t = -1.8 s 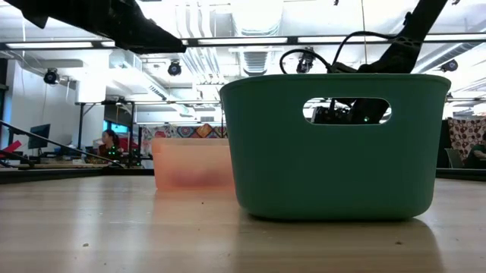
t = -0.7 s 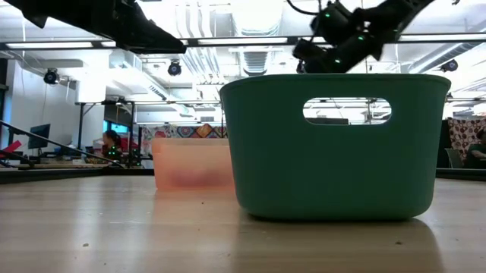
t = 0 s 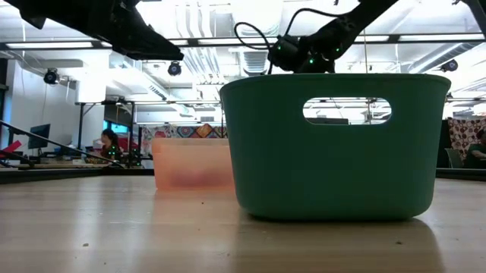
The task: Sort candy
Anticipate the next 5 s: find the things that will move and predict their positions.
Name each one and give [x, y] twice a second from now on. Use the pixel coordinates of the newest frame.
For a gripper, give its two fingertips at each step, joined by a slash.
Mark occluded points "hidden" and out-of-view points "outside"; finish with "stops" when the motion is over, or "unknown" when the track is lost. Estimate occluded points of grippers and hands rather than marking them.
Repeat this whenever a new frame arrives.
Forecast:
red candy packet: hidden hidden hidden hidden hidden hidden hidden hidden [102, 96] [172, 93] [203, 117]
robot's left gripper: [181, 57]/[179, 53] [179, 62]/[176, 59] [171, 66]/[164, 59] [129, 84]/[106, 71] [54, 115]/[12, 93] outside outside outside [8, 141]/[6, 141] [177, 84]/[177, 84] [206, 116]/[206, 116]
robot's right gripper: [262, 138]/[263, 138] [263, 143]/[264, 142] [261, 138]/[265, 138] [281, 125]/[283, 129] [291, 97]/[292, 103] [292, 82]/[293, 90] [294, 84]/[294, 91] [294, 84]/[294, 91] [294, 84]/[294, 91] [294, 84]/[294, 91] [310, 101]/[313, 104]

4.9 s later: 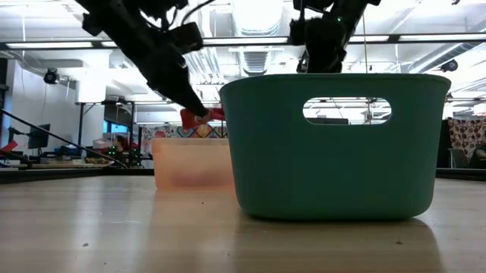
robot's left gripper: [203, 112]/[203, 112] [205, 127]/[205, 127] [204, 127]/[203, 128] [203, 102]/[202, 102] [187, 77]/[185, 76] [178, 72]/[177, 70] stops
robot's right gripper: [305, 97]/[307, 101] [316, 104]/[319, 106] [308, 110]/[314, 112] [303, 140]/[312, 141] [284, 160]/[295, 162] [277, 172]/[288, 173] [280, 176]/[291, 176] [279, 182]/[290, 182] [289, 190]/[295, 189] [290, 178]/[291, 178] [274, 128]/[275, 128]

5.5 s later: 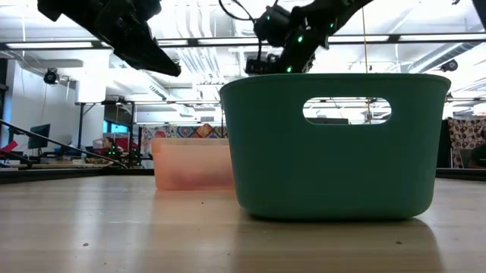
robot's left gripper: [177, 74]/[175, 71] [176, 75]/[175, 72] [171, 76]/[169, 72] [129, 71]/[120, 64] outside outside outside outside [12, 128]/outside outside [196, 18]/[193, 18]
robot's right gripper: [258, 122]/[259, 121] [260, 126]/[262, 125] [270, 121]/[274, 120] [286, 99]/[287, 99] [289, 82]/[290, 84] [289, 83]/[290, 84] [289, 83]/[290, 84] [293, 88]/[293, 90] [295, 90]/[295, 91] [253, 78]/[253, 80] [234, 44]/[233, 45]

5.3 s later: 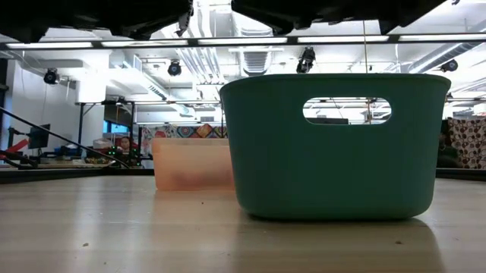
grey candy packet: [185, 17] [216, 15] [238, 14] [238, 14] [258, 34] [286, 67] hidden hidden hidden hidden hidden
robot's left gripper: [191, 11]/[189, 8] [218, 17]/[218, 15] [242, 8]/[243, 7] [241, 9]/[242, 6] [225, 40]/[224, 36] [183, 64]/[178, 62] [175, 60]/[170, 58] [169, 72]/[164, 71] [170, 73]/[170, 75] stops
robot's right gripper: [234, 17]/[232, 21] outside/[230, 1] outside/[230, 6] [232, 0]/[230, 5] [246, 24]/[244, 31] [283, 95]/[280, 101] [290, 97]/[285, 107] [307, 80]/[309, 94] [424, 112]/[434, 119] outside outside

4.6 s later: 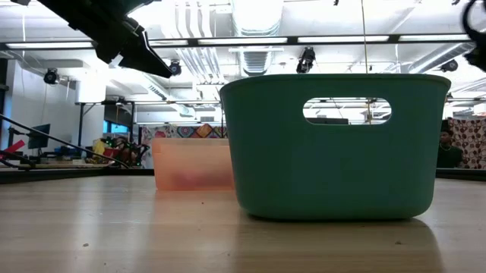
red candy packet: hidden hidden hidden hidden hidden [361, 40] [288, 41] [238, 62] [207, 96] hidden hidden
robot's left gripper: [169, 72]/[169, 75] [169, 72]/[169, 75] [169, 72]/[169, 75] [169, 73]/[169, 76] [169, 73]/[169, 76] [169, 73]/[169, 76] [168, 73]/[169, 76] [165, 77]/[166, 80] [163, 80]/[163, 83] stops
robot's right gripper: outside outside outside outside outside [348, 34]/[348, 34] [287, 39]/[287, 39] [242, 64]/[242, 64] [212, 95]/[212, 95] [203, 103]/[208, 106] [231, 94]/[237, 98]

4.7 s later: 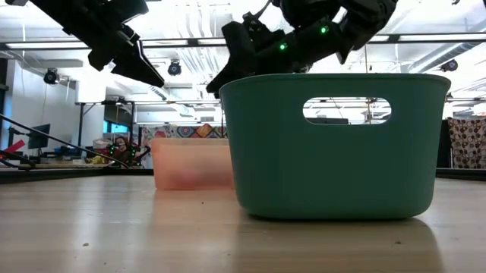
robot's right gripper: [209, 100]/[215, 104] [258, 103]/[265, 106] [332, 137]/[341, 136] [359, 168]/[365, 163] [374, 185]/[378, 178] [375, 182]/[376, 181] [364, 162]/[364, 161] [303, 116]/[304, 116] [270, 105]/[270, 105] [266, 123]/[269, 124] [262, 112]/[264, 114]

